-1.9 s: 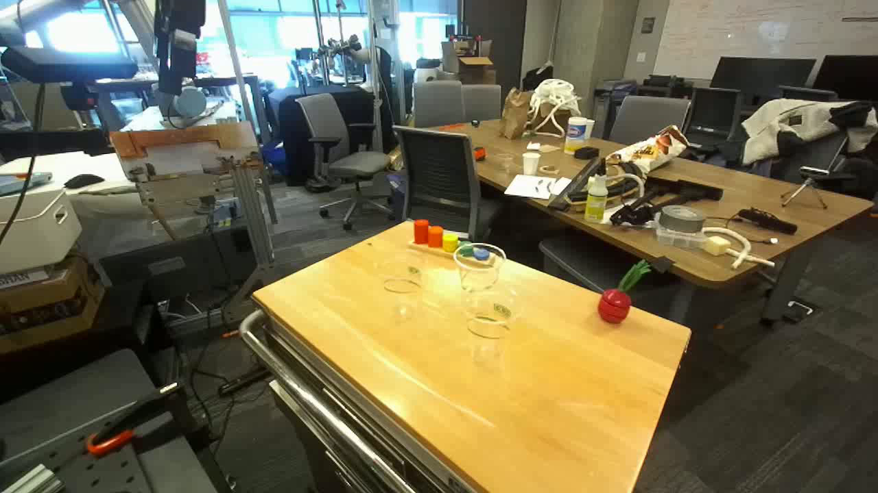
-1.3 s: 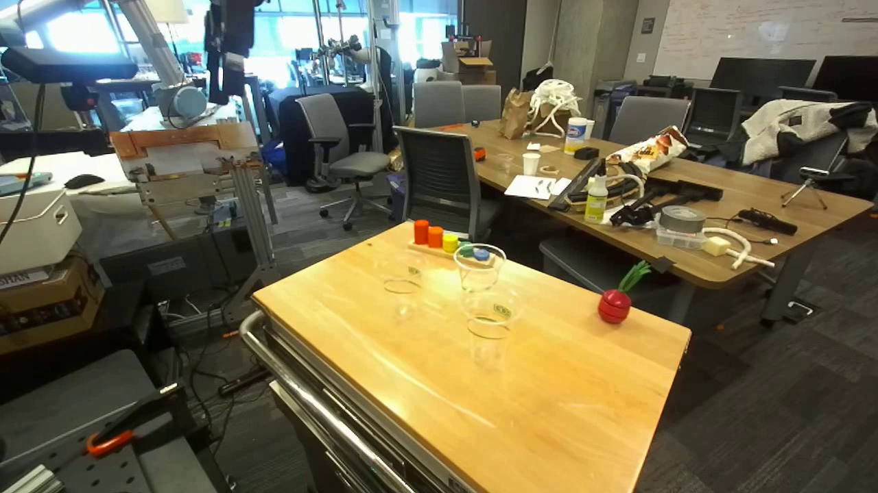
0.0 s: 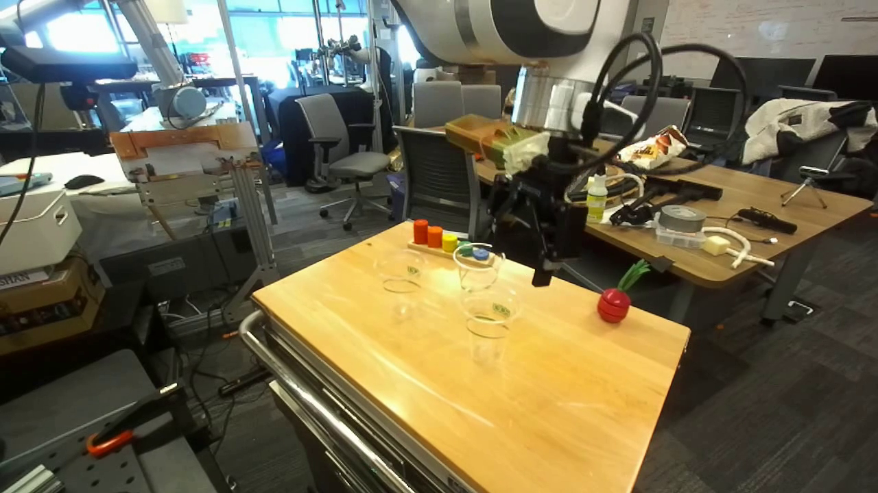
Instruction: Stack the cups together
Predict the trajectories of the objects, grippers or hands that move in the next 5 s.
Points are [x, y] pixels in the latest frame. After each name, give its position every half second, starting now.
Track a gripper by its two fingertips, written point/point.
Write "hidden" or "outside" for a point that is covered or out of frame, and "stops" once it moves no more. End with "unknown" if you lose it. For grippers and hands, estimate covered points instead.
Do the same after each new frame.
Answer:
clear plastic cup: [490, 315] [490, 315] [490, 315] [487, 313] [487, 301] [500, 251] [513, 201] [483, 217] [467, 241] [468, 264] [470, 272]
gripper: [541, 284]/[500, 254] [538, 336]/[506, 295] [518, 349]/[494, 311] [498, 338]/[492, 325] [496, 325]/[494, 321] [514, 279]/[512, 275] [519, 202]/[517, 199] [484, 206]/[483, 204] [470, 247]/[469, 245] [477, 267]/[472, 253] [489, 262]/[475, 230]

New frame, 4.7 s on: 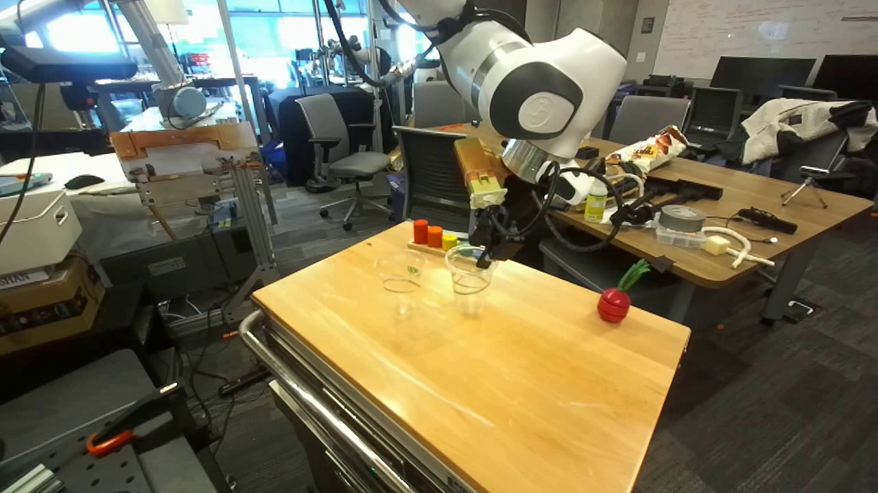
clear plastic cup: [469, 271] [470, 272] [471, 273] [470, 273] [468, 271] [464, 265] [466, 240] [467, 204] [438, 174] [394, 192] [386, 220]
clear plastic cup: [469, 275] [470, 276] [471, 277] [470, 277] [468, 275] [464, 269] [466, 244] [467, 208] [438, 179] [394, 196] [386, 224]
gripper: [481, 268]/[474, 248] [493, 258]/[478, 224] [498, 276]/[482, 244] [483, 294]/[469, 261] [469, 302]/[463, 280] [463, 285]/[463, 283] [472, 285]/[471, 282] [480, 226]/[479, 223] [436, 178]/[436, 175] [385, 200]/[385, 197] [390, 236]/[389, 233]

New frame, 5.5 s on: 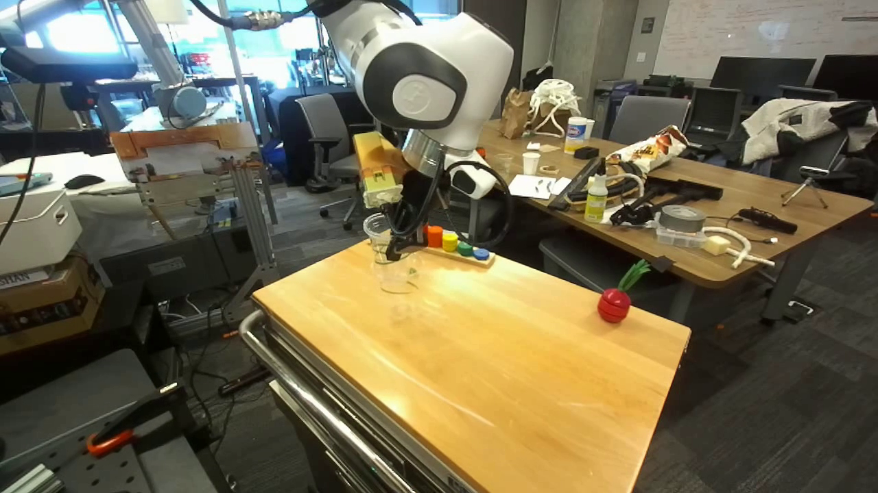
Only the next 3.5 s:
clear plastic cup: [391, 246] [395, 262] [401, 277] [405, 284] [410, 293] stops
clear plastic cup: [391, 251] [395, 266] [401, 281] [405, 288] [410, 296] stops
clear plastic cup: [398, 275] [398, 279] [401, 285] [405, 293] [410, 300] stops
gripper: [392, 261]/[391, 258] [396, 275]/[394, 269] [404, 282]/[393, 254] [411, 271]/[396, 236] [412, 271]/[397, 235] [420, 280]/[406, 242] [433, 253]/[415, 220] [414, 211]/[390, 188]

